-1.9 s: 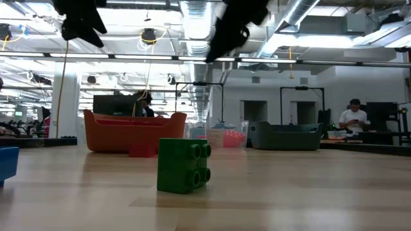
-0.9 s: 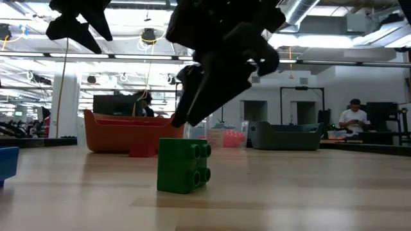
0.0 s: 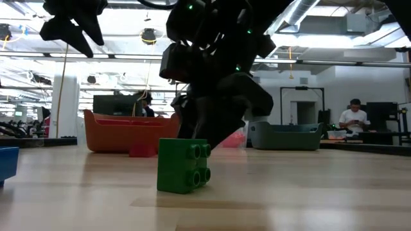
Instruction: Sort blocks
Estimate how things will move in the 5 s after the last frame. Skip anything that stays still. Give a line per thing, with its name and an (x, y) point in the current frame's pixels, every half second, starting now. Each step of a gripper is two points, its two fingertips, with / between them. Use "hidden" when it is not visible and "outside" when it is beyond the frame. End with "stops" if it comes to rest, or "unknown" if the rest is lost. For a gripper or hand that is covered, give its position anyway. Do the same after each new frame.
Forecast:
small green block: hidden (189, 124) (179, 55) (173, 17) (174, 23) (173, 23) hidden hidden hidden hidden hidden
robot's left gripper: (94, 56)/(103, 45) (90, 55)/(96, 43) (131, 33)/(139, 14) (162, 24)/(171, 4) (177, 36)/(187, 18) (174, 41)/(178, 35) (127, 80)/(132, 78) (119, 115)/(123, 114) (119, 118)/(127, 118) (124, 80)/(129, 77) (123, 66)/(130, 57)
robot's right gripper: (189, 165)/(175, 161) (198, 130)/(194, 130) (174, 18)/(177, 21) (174, 25)/(177, 27) (174, 24)/(177, 26) (172, 22)/(177, 25) (187, 13)/(195, 19) outside/(188, 8) outside/(197, 13) (221, 12)/(217, 36) (245, 26)/(208, 52)

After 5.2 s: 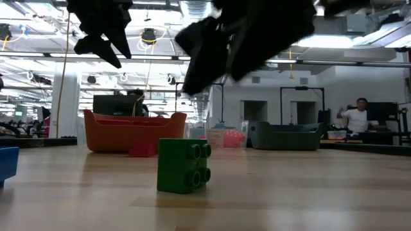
green four-stud brick: (184, 166) (184, 166) (171, 161) (170, 87) hidden hidden hidden hidden hidden hidden hidden
robot's left gripper: (121, 67)/(129, 58) (117, 69)/(126, 61) (112, 71)/(121, 63) (111, 57)/(118, 44) outside outside outside outside outside outside outside
robot's right gripper: (233, 65)/(193, 82) (197, 128)/(156, 129) (177, 156)/(162, 153) (167, 52)/(167, 53) outside outside outside outside outside outside outside

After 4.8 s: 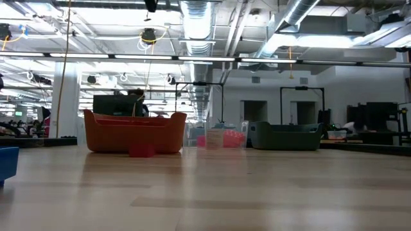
robot's left gripper: outside outside outside (157, 51)/(159, 47) (122, 111)/(126, 110) (111, 124)/(119, 125) (135, 75)/(138, 71) (125, 40)/(128, 23) (115, 108)/(136, 101) (138, 121)/(161, 114) (129, 136)/(157, 132)
robot's right gripper: outside outside outside outside outside outside outside outside/(245, 8) (245, 0)/(251, 10) outside outside

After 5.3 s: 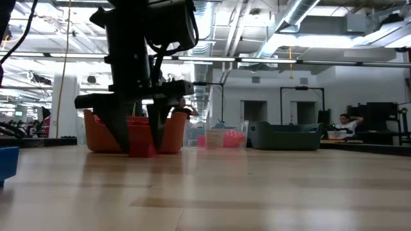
red wedge block: (143, 150) (151, 148) (162, 102) (135, 92) hidden hidden hidden hidden hidden hidden hidden
robot's left gripper: (129, 148)/(157, 146) (139, 147)/(152, 147) (178, 94)/(189, 87) (122, 91)/(131, 89) (111, 100)/(121, 99) (138, 60)/(142, 48) outside (21, 43)/outside (33, 131)/outside (28, 157)/outside outside

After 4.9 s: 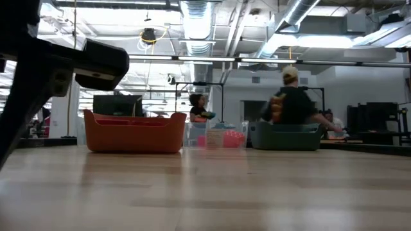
blue brick: hidden (74, 142) (199, 82) (234, 41) (245, 47) (257, 52) (264, 56) hidden hidden hidden hidden
robot's left gripper: (3, 165)/outside (85, 134)/(55, 137) (198, 85)/(199, 90) (223, 36)/(227, 41) (235, 23)/(240, 28) (236, 26)/(242, 34) (223, 36)/(233, 44) (215, 32)/(225, 37) (210, 43)/(218, 44) (213, 43)/(221, 42) (210, 48)/(221, 47)
robot's right gripper: outside outside outside/(255, 14) (250, 15)/(257, 32) (242, 21)/(250, 36) (244, 32)/(246, 35) (268, 73)/(271, 74) (269, 111)/(274, 112) (264, 87)/(271, 91) (329, 21)/(309, 44) outside

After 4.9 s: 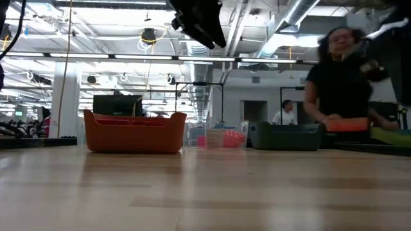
red studded brick: hidden hidden hidden hidden hidden (288, 56) (275, 57) (258, 59) (242, 67) (230, 99) (218, 131)
robot's left gripper: (211, 47)/(221, 45) (210, 50)/(221, 48) (208, 53)/(219, 52) (209, 57)/(220, 54) (210, 59)/(223, 53) (212, 65)/(224, 54) (212, 65)/(224, 54) (211, 65)/(223, 54) (185, 34)/(192, 27) (154, 35)/(156, 25) (136, 43)/(137, 30)
robot's right gripper: outside/(404, 96) outside outside outside (363, 96)/(345, 96) (293, 63)/(286, 67) (285, 59)/(279, 64) (281, 65)/(276, 68) (229, 65)/(230, 70) (204, 104)/(209, 107) (208, 121)/(217, 123)

